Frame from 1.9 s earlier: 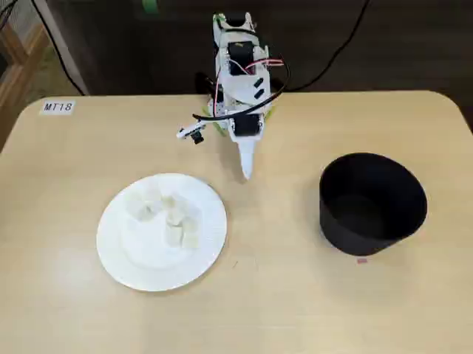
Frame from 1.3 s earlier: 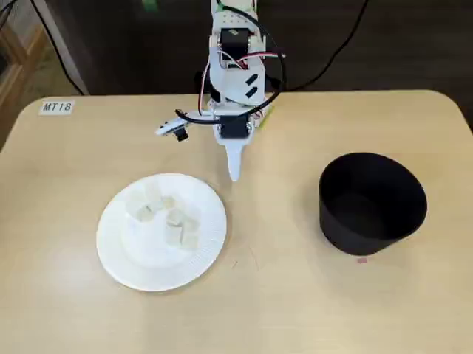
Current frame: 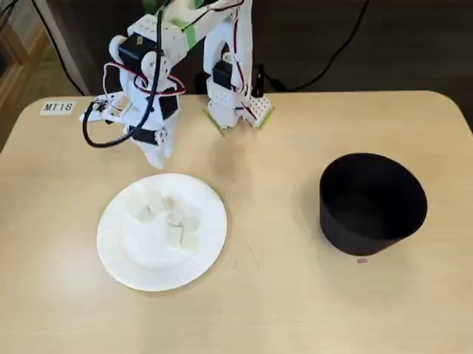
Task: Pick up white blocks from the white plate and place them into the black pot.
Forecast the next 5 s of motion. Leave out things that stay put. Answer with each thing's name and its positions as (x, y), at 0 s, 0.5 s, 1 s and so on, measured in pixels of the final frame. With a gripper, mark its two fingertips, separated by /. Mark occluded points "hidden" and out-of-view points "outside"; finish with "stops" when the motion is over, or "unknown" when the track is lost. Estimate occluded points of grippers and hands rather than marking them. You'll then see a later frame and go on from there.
white block: (154, 198) (154, 198) (154, 198) (154, 198) (153, 201) (144, 209) (135, 217) (282, 190) (370, 201) (372, 230) (357, 220)
white robot gripper: (160, 168)/(168, 156) (155, 198)/(155, 184) (154, 210)/(156, 193) (151, 211)/(155, 191) (152, 215)/(155, 198) (141, 220)/(148, 207) (129, 225)/(141, 216) (281, 200)/(280, 193) (383, 200)/(363, 199) (361, 194)/(339, 191) (230, 184)/(231, 179)

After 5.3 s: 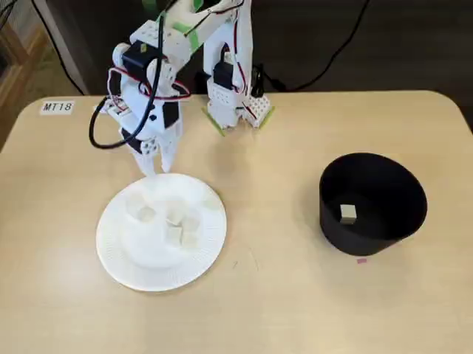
white block: (136, 204) (136, 204) (136, 205) (128, 207) (281, 177) (377, 169) (376, 196) (383, 221) stops
white robot gripper: (151, 178)/(166, 172) (129, 204)/(158, 182) (127, 214)/(150, 195) (116, 216)/(138, 201) (283, 182)/(280, 180) (388, 173)/(370, 179) (341, 190)/(330, 191) (268, 194)/(267, 190) (191, 177)/(199, 170) (161, 205)/(184, 185) (158, 220)/(183, 201)

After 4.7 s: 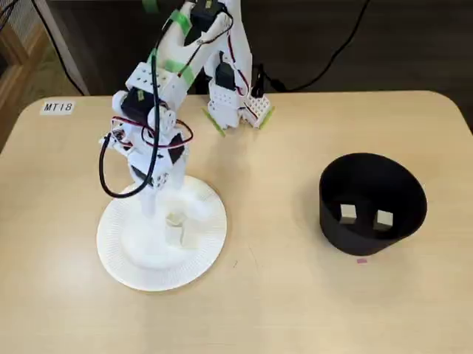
white block: (175, 216) (175, 216) (175, 218) (171, 208) (211, 210) (281, 218) (351, 227) stops
white robot gripper: (149, 216)/(178, 190) (164, 223)/(186, 208) (166, 229)/(183, 215) (161, 219)/(178, 205) (207, 206)/(219, 195) (288, 191)/(291, 185) (368, 176)/(364, 176) (236, 193)/(231, 193) (208, 220)/(200, 218) (196, 242)/(178, 222) (187, 248)/(172, 229)

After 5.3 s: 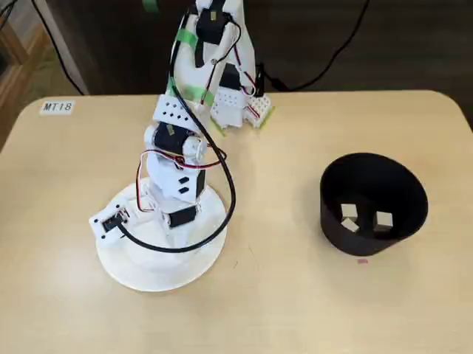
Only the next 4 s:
white block: (348, 214) (348, 214) (348, 214) (348, 214) (348, 214) (343, 204) stops
white block: (177, 239) (178, 249) (299, 214) (378, 165) (362, 168) (367, 223) (365, 235) stops
white robot gripper: (182, 249)/(171, 233) (180, 258)/(174, 247) (311, 217)/(287, 221) (392, 164)/(370, 171) (375, 168)/(354, 173) (384, 180)/(349, 188) (287, 150)/(274, 150) (249, 155)/(248, 151) (252, 177)/(250, 173)

